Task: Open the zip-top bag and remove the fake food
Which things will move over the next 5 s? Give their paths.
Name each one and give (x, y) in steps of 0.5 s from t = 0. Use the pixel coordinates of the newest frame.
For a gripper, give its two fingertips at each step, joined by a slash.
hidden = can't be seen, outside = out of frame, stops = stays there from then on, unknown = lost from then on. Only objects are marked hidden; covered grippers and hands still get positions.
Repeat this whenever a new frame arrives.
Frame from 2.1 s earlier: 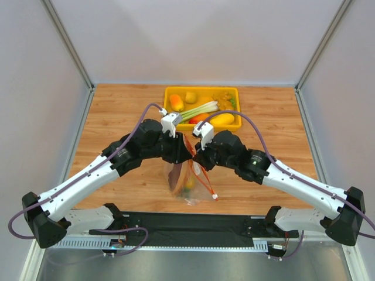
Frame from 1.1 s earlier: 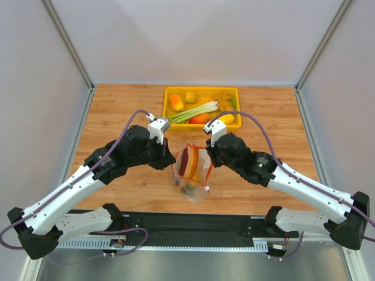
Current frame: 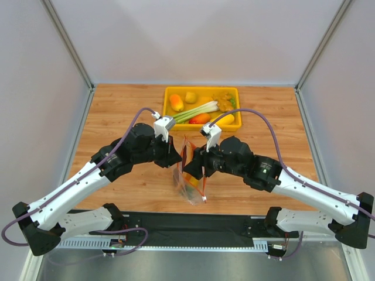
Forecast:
dark red and orange fake meat slab: (187, 162) (187, 162) (187, 162) (188, 161) (190, 161) (194, 158) (198, 146) (210, 124) (203, 104) (194, 95) (194, 97)
round yellow fake fruit: (193, 179) (193, 179) (193, 177) (195, 178) (195, 177) (193, 175) (189, 172) (186, 172) stops
robot's left gripper: (182, 159)/(182, 159) (183, 159)/(183, 159) (184, 160)/(184, 160) (184, 159)/(184, 159) (182, 155)/(182, 155) (182, 156)/(182, 156) (181, 157)/(181, 157) (172, 158)/(172, 158) stops
robot's right gripper: (184, 168)/(192, 162) (189, 163)/(199, 157) (187, 160)/(196, 155) (191, 156)/(192, 156) (190, 164)/(191, 163) (199, 158)/(200, 157) (209, 142)/(209, 142) (229, 122)/(229, 121) (215, 92)/(215, 92) (201, 83)/(201, 83) (205, 87)/(205, 87)

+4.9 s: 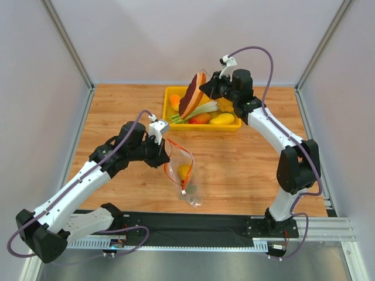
dark red and orange fake meat slab: (193, 95) (198, 102) (200, 108) (203, 111) stops
robot's right gripper: (202, 86)/(202, 86) (206, 93)/(206, 93) (205, 97)/(217, 96) (215, 98)/(233, 98) (229, 92)/(250, 93) (187, 134)/(201, 123) (165, 174)/(173, 166) (171, 170)/(183, 164) (180, 167)/(190, 163) (177, 171)/(184, 167) (177, 171)/(188, 164)

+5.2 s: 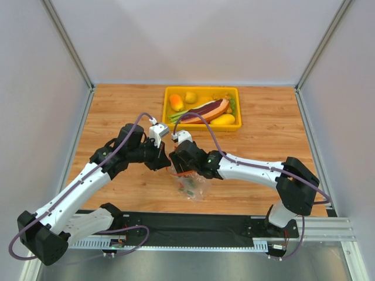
clear zip-top bag with orange zipper: (189, 176) (190, 175) (192, 174) (192, 173) (192, 172) (189, 171) (187, 168) (188, 167) (189, 167) stops
sprig of small red fruit with green leaves: (187, 187) (189, 184) (192, 182) (192, 181) (191, 179) (188, 176) (185, 171) (184, 167) (186, 166) (187, 168) (188, 169)
round yellow fake fruit: hidden hidden hidden hidden (186, 161) (185, 162) hidden (179, 158) (181, 159) stops
robot's right gripper: (177, 168)/(190, 161) (185, 164)/(198, 157) (183, 166)/(190, 162) (186, 163)/(193, 159) (184, 163)/(192, 159) (177, 165)/(190, 157) (175, 161)/(181, 157) (181, 160)/(181, 160) (183, 156)/(183, 156) (185, 166)/(192, 161) (185, 171)/(190, 168)

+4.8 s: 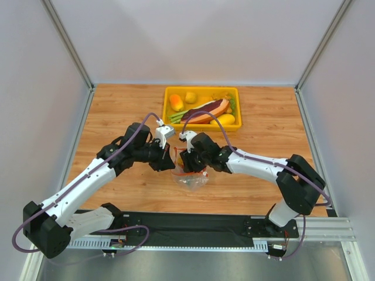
sprig of small red fruit with green leaves: (187, 168) (188, 170) (187, 166) (193, 157) (207, 133) (227, 116) (219, 103) (203, 97) (199, 100) (195, 103) (195, 103)
robot's right gripper: (184, 170)/(191, 165) (187, 168)/(187, 168) (187, 157)/(187, 157) (190, 158)/(191, 158) (211, 125)/(211, 125) (229, 110)/(229, 110) (222, 91)/(222, 91) (203, 91)/(203, 91) (196, 95)/(207, 95) (198, 99)/(211, 95) (177, 145)/(189, 135)

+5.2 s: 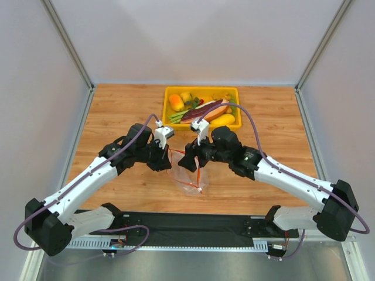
robot's left gripper: (171, 167)/(171, 167) (172, 168)/(172, 168) (172, 168)/(172, 168) (173, 168)/(173, 168) (175, 169)/(175, 169) (179, 171)/(179, 171) (161, 159)/(170, 163) (154, 156)/(166, 155) (157, 150)/(168, 153) (165, 150)/(173, 149) (168, 156)/(177, 154)
robot's right gripper: (178, 163)/(188, 153) (177, 175)/(185, 167) (175, 170)/(185, 164) (179, 168)/(190, 163) (182, 163)/(194, 157) (179, 157)/(190, 151) (183, 162)/(193, 156) (183, 163)/(192, 158) (184, 164)/(194, 158) stops

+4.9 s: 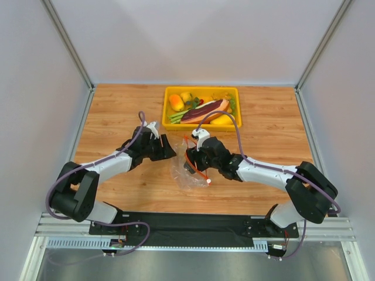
clear zip-top bag with orange zipper: (189, 164) (192, 167) (196, 171) (199, 174) (200, 174) (201, 177) (201, 179) (198, 181) (196, 179) (195, 176) (193, 174)
round yellow fake fruit: hidden hidden (185, 158) (183, 168) (184, 169) hidden hidden (185, 172) (190, 172) (195, 171) (199, 171)
robot's left gripper: (167, 155)/(176, 154) (179, 160)/(180, 160) (181, 168)/(181, 168) (182, 176)/(182, 176) (182, 177)/(182, 177) (184, 178)/(184, 178) (185, 181)/(185, 181) (188, 190)/(188, 190) (187, 185)/(187, 185) (179, 175)/(179, 175) (172, 172)/(172, 172)
robot's right gripper: (184, 165)/(194, 160) (184, 166)/(192, 162) (189, 167)/(199, 163) (185, 168)/(195, 163) (191, 165)/(202, 160) (190, 167)/(201, 163) (183, 175)/(192, 170) (178, 181)/(185, 175) (183, 176)/(187, 172) (199, 170)/(205, 166) (204, 178)/(209, 174)

